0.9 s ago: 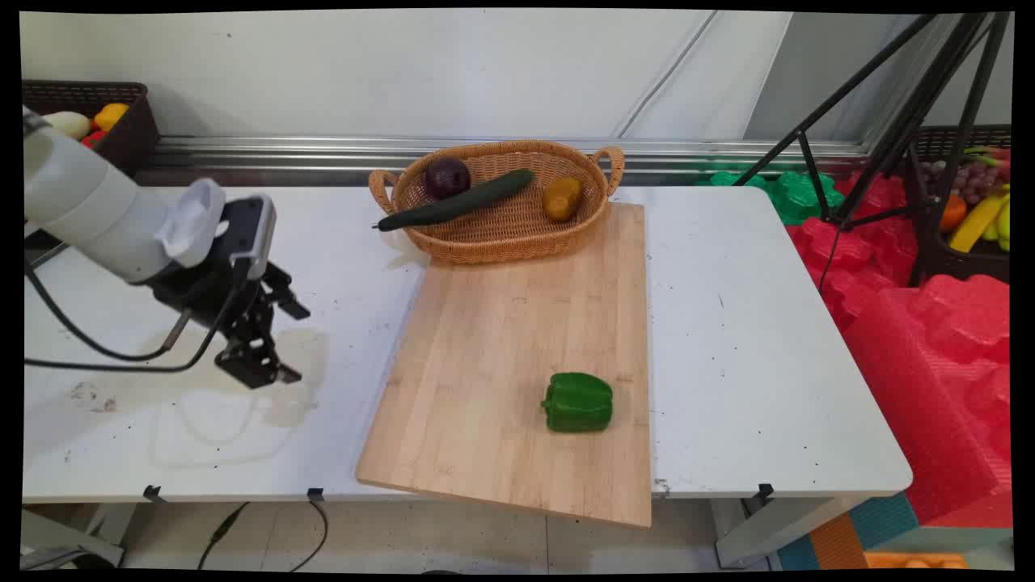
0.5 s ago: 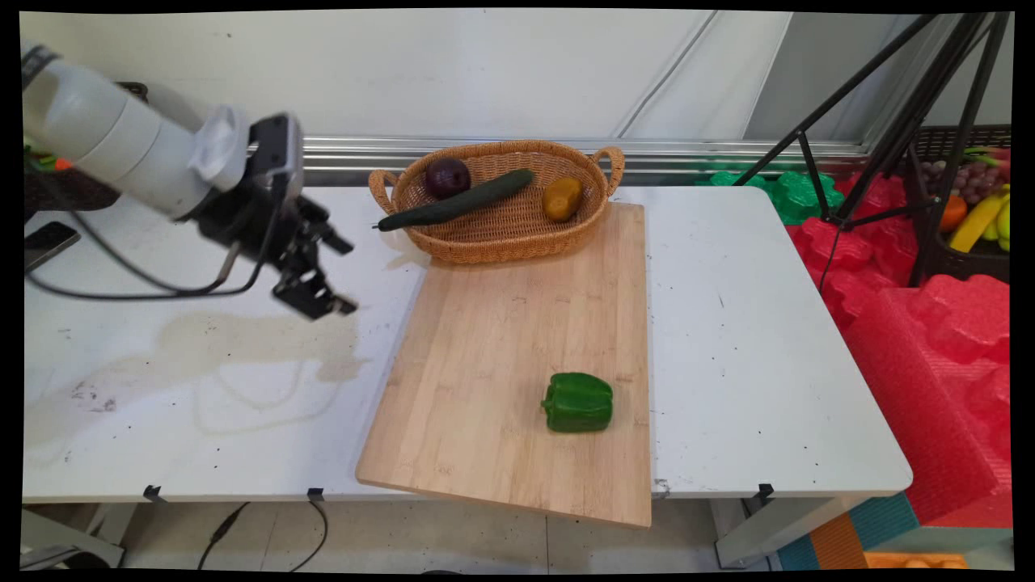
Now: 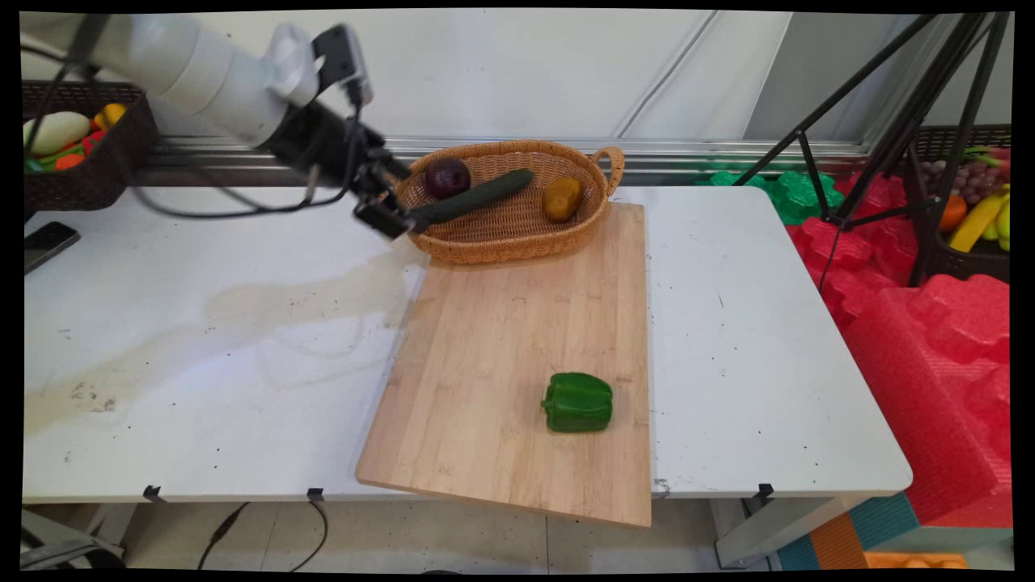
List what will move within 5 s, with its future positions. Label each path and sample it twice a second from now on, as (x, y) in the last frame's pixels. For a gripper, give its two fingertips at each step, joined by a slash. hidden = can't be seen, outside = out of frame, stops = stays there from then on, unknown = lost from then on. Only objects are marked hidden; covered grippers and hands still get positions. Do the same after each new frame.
yellow-brown potato: (561, 199) (561, 199) (561, 199) (561, 199) (562, 199) (562, 197) (556, 187) (551, 181) (544, 228) (535, 275) (532, 299)
robot gripper: (422, 226)/(407, 173) (481, 169)/(457, 123) (522, 175)/(502, 141) (559, 192)/(542, 162) (572, 201)/(560, 175) (576, 205)/(567, 181) (568, 198)/(557, 173) (560, 194)/(546, 168) (550, 244)/(541, 209) (536, 291)/(536, 256) (530, 317)/(535, 281)

